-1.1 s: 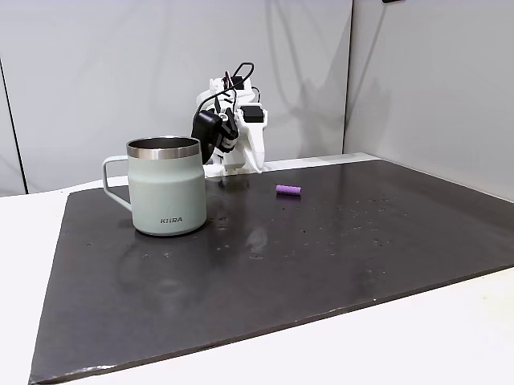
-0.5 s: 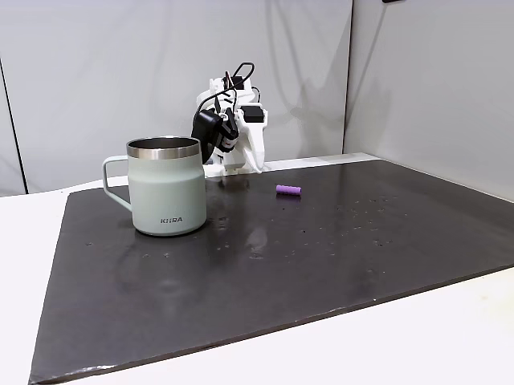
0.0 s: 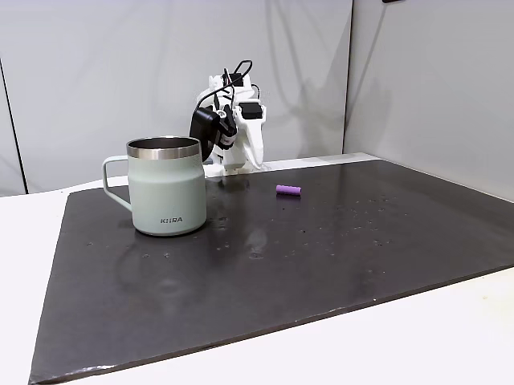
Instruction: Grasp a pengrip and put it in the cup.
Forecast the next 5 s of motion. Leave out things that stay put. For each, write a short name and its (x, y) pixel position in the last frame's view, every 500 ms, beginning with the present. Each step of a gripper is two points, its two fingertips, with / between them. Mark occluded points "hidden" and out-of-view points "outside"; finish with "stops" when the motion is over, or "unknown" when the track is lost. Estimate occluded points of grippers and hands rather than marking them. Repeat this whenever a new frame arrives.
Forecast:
purple pen grip: (288, 190) (288, 190) (288, 190) (288, 190) (288, 190) (288, 190) (288, 190) (283, 183) (271, 164) (244, 140) (197, 107)
white robot gripper: (260, 164)/(259, 168) (262, 160)/(259, 164) (270, 151)/(269, 167) (275, 158)/(275, 171) (278, 166)/(278, 177) (286, 173)/(285, 185) (291, 185)/(290, 191) (284, 190)/(284, 186) (271, 168)/(271, 167) (244, 143)/(244, 142) (195, 110)/(197, 109)

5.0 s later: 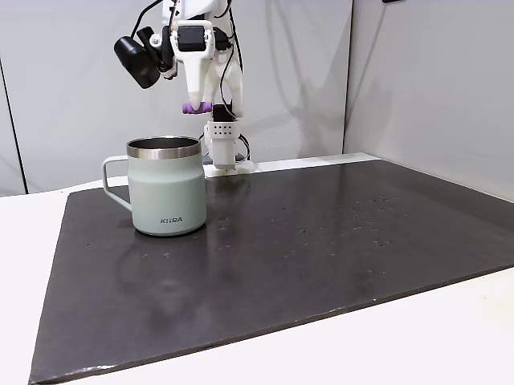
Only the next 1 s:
purple pen grip: (197, 107) (155, 99) hidden
white robot gripper: (195, 110)/(197, 109) (153, 101)/(155, 101) (137, 75)/(150, 103)

